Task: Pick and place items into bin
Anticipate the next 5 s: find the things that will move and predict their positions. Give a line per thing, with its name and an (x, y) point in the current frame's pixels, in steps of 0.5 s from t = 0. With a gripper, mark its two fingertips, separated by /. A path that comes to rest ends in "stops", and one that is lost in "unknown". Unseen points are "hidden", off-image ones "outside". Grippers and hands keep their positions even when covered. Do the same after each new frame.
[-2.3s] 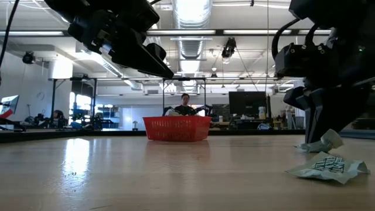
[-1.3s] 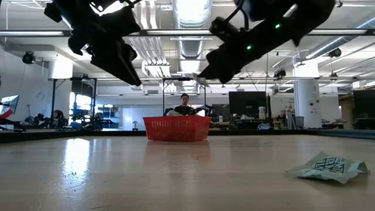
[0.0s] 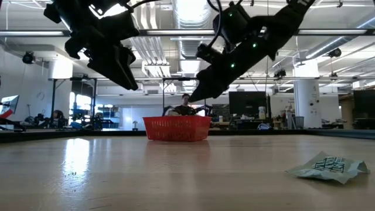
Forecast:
flat wrapper with green print: (329, 168) (329, 168) (329, 168) (328, 168) (323, 168) (306, 160) (294, 154) (301, 155) (304, 155) stops
robot's left gripper: (136, 89)/(131, 88) (136, 88)/(132, 88) (141, 85)/(137, 84) (143, 83)/(139, 82) stops
robot's right gripper: (190, 101)/(193, 99) (220, 81)/(216, 86) (289, 75)/(274, 87) (334, 141)/(312, 148) (334, 172)/(316, 174) (322, 181)/(309, 178) (297, 158)/(291, 155) (304, 159)/(290, 152) (305, 133)/(288, 131) (310, 143)/(291, 141) (315, 151)/(296, 148)

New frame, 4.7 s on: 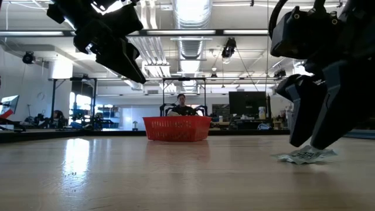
flat wrapper with green print: (305, 155) (306, 155) (305, 154) (304, 153) (294, 151) (269, 149) (254, 147) (254, 147) (253, 147) (238, 133) (216, 111)
robot's right gripper: (313, 147)/(294, 145) (318, 155)/(300, 151) (315, 156)/(300, 152) (305, 153)/(300, 152) (290, 146)/(290, 146) (250, 108)/(250, 107) (229, 111)/(229, 111) (244, 126)/(238, 125) (255, 142)/(248, 140) (255, 154)/(249, 150) (237, 140)/(237, 140)

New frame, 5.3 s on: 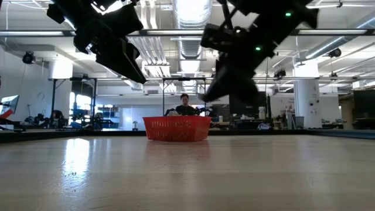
flat wrapper with green print: (202, 97) (184, 97) (186, 110) hidden hidden hidden hidden hidden hidden hidden hidden
robot's left gripper: (144, 82)/(141, 81) (144, 82)/(140, 81) (145, 85)/(141, 84) (157, 71)/(153, 70) (170, 48)/(172, 48) (168, 54)/(170, 55) (166, 60)/(167, 61) stops
robot's right gripper: (207, 101)/(207, 101) (186, 98)/(186, 98) (186, 103)/(187, 102) (183, 90)/(185, 89) (203, 60)/(203, 61) (234, 28)/(233, 34) (245, 22)/(243, 27) (265, 23)/(265, 28) (278, 29)/(275, 33) (285, 28)/(282, 33) (295, 24)/(290, 29)

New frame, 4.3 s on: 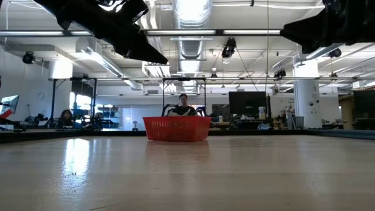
robot's left gripper: (166, 61)/(166, 62) (165, 61)/(166, 62) (165, 61)/(166, 63) (165, 61)/(166, 62) (147, 35)/(148, 33) (110, 33)/(110, 30) (96, 36)/(94, 32) (97, 49)/(95, 47) (98, 61)/(94, 60) stops
robot's right gripper: (282, 29)/(279, 33) (290, 28)/(287, 33) (299, 25)/(293, 30) (301, 32)/(296, 37) (298, 43)/(294, 46) (298, 41)/(294, 44) (298, 41)/(293, 45) (298, 42)/(294, 46) (298, 44)/(293, 48) (300, 56)/(295, 59) (300, 56)/(295, 59)

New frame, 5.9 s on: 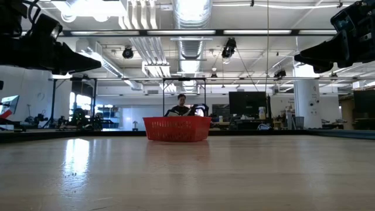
robot's left gripper: (99, 71)/(99, 71) (101, 61)/(99, 60) (93, 42)/(86, 42) (96, 56)/(90, 54) (95, 44)/(88, 40) (88, 19)/(79, 12) (86, 24)/(76, 18) stops

